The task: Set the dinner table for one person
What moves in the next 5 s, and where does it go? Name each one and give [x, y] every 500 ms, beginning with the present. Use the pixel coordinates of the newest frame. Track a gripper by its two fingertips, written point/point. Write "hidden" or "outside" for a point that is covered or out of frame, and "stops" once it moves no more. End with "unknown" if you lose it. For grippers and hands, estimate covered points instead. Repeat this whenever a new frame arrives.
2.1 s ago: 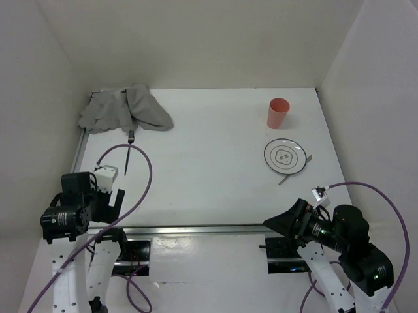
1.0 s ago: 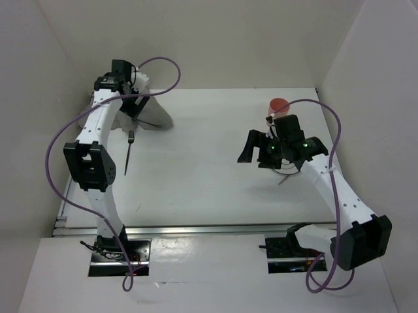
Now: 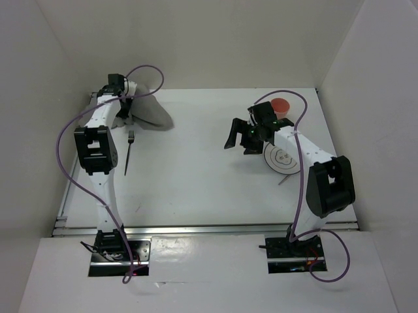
grey cloth placemat: [125, 111] [140, 111] [174, 119] [184, 127] [184, 130] [184, 128] stops
robot's left gripper: [121, 117]/[123, 118] [133, 97]/[133, 97] [154, 60]/[154, 60] [160, 74]/[160, 74] [160, 75]/[160, 75] [161, 73]/[161, 73] [161, 73]/[161, 73] [161, 71]/[161, 71] [162, 72]/[162, 72] [150, 76]/[150, 76] [135, 96]/[135, 96]
robot's right gripper: [225, 147]/[243, 153] [208, 153]/[226, 153] [209, 151]/[227, 151] [216, 153]/[233, 151] [214, 166]/[226, 169] [200, 167]/[207, 169] [196, 160]/[204, 162] [201, 156]/[210, 160] [201, 154]/[207, 157] [210, 139]/[210, 139] [234, 118]/[234, 118]

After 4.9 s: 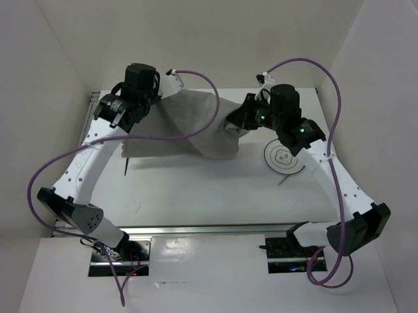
grey cloth placemat: [183, 125] [189, 119] [204, 75] [196, 145] [188, 154] [187, 155] [187, 155] [187, 155] [187, 155] [188, 154] [190, 143]
robot's left gripper: [136, 90]/[136, 90] [148, 79]/[148, 79] [144, 65]/[144, 65] [143, 151]/[150, 166] [144, 142]/[153, 159] [132, 138]/[146, 146] [154, 108]/[167, 115] [161, 123]/[168, 127] [163, 126]/[163, 126] [161, 114]/[161, 114] [149, 104]/[149, 104]
robot's right gripper: [230, 117]/[230, 117] [234, 87]/[234, 87] [241, 73]/[241, 73] [227, 177]/[237, 176] [230, 176]/[248, 178] [232, 160]/[247, 166] [232, 150]/[247, 155] [235, 150]/[248, 154] [241, 150]/[251, 153] [247, 146]/[247, 146] [242, 122]/[242, 122]

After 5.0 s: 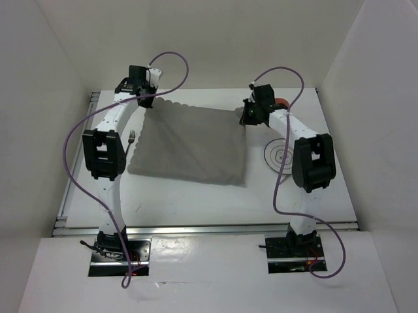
grey cloth placemat: [190, 143] [190, 142] [189, 142] [189, 142] [189, 145] [191, 150] [192, 150] [196, 151] [203, 155] stops
robot's left gripper: [149, 104]/[149, 104] [145, 111]/[145, 111] [129, 111]/[147, 116] [143, 155]/[156, 167] [146, 158]/[158, 169] [140, 159]/[154, 170] [124, 150]/[141, 158] [109, 149]/[127, 154] [111, 147]/[129, 153] [132, 152]/[146, 166] [123, 147]/[141, 156]
robot's right gripper: [242, 122]/[242, 122] [229, 110]/[245, 110] [229, 139]/[230, 139] [233, 174]/[233, 174] [253, 185]/[253, 185] [242, 173]/[258, 179] [244, 179]/[248, 181] [253, 179]/[253, 179] [258, 189]/[260, 190] [255, 178]/[271, 190] [286, 133]/[299, 148]

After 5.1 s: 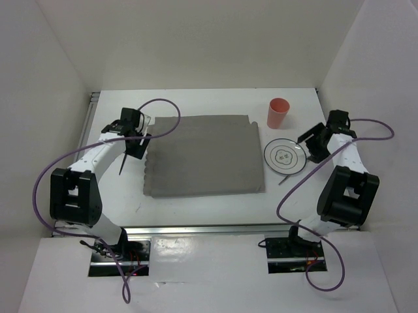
white patterned plate: [285, 156] [285, 156] [284, 154] [285, 148] [293, 133] [303, 98] [228, 90] [203, 146] [201, 160] stops
robot's left gripper: [119, 148]/[137, 156] [120, 149]/[138, 156] [119, 146]/[137, 153] [119, 148]/[137, 155] [118, 148]/[136, 155] [118, 146]/[136, 153] [108, 148]/[127, 154] [105, 150]/[125, 155] [106, 150]/[125, 155] [106, 150]/[125, 155] [120, 145]/[134, 150]
robot's right gripper: [297, 144]/[307, 157] [297, 166]/[304, 177] [296, 166]/[300, 172] [300, 160]/[300, 160] [306, 149]/[306, 149] [324, 113]/[324, 113] [249, 93]/[249, 93] [215, 149]/[215, 149] [219, 158]/[219, 158] [211, 148]/[225, 153] [216, 134]/[235, 135]

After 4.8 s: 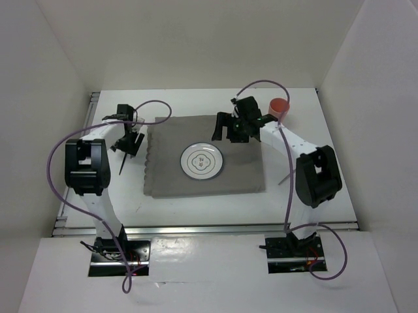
dark metal fork: [127, 151] [127, 151] [127, 152] [140, 146] [154, 138] [166, 150] [169, 157] stops
silver table knife: [296, 170] [296, 170] [296, 170] [296, 170] [296, 170] [296, 170] [296, 170] [296, 170] [296, 170] [298, 171] [307, 147]
robot's left gripper: [116, 151]/[131, 157] [124, 144]/[134, 148] [124, 155]/[132, 157] [129, 157]/[129, 157] [142, 139]/[142, 139] [168, 157]/[168, 157] [165, 162]/[173, 162] [162, 151]/[182, 150] [152, 139]/[172, 137] [146, 138]/[165, 135] [145, 136]/[165, 134]
robot's right gripper: [213, 139]/[231, 141] [228, 139]/[247, 143] [233, 137]/[253, 140] [241, 128]/[263, 133] [254, 137]/[274, 146] [264, 148]/[283, 160] [265, 153]/[283, 164] [281, 167]/[298, 181] [285, 174]/[296, 181] [293, 179]/[293, 179] [303, 156]/[303, 156]

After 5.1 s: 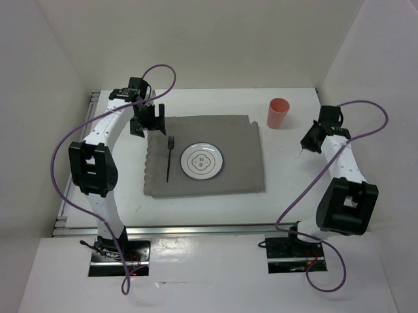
silver table knife: [310, 140] [239, 136] [236, 155] stops
pink plastic cup: [278, 113] [278, 113] [278, 113] [278, 113] [278, 113] [278, 113] [274, 115] [231, 113] [225, 121] stops
robot's left gripper: [145, 136]/[165, 134] [142, 135]/[162, 133] [141, 135]/[160, 133] [141, 135]/[160, 133] [141, 135]/[160, 134] [140, 135]/[160, 134] [140, 135]/[159, 134] [140, 137]/[159, 136] [140, 138]/[159, 137] [140, 139]/[160, 137] [136, 136]/[156, 136]
robot's right gripper: [304, 146]/[304, 146] [239, 145]/[239, 145] [237, 165]/[237, 165] [230, 163]/[242, 163] [278, 94]/[289, 99] [280, 112]/[290, 116] [287, 115]/[287, 115] [242, 111]/[242, 111] [234, 119]/[234, 119] [225, 118]/[236, 118] [238, 99]/[261, 100]

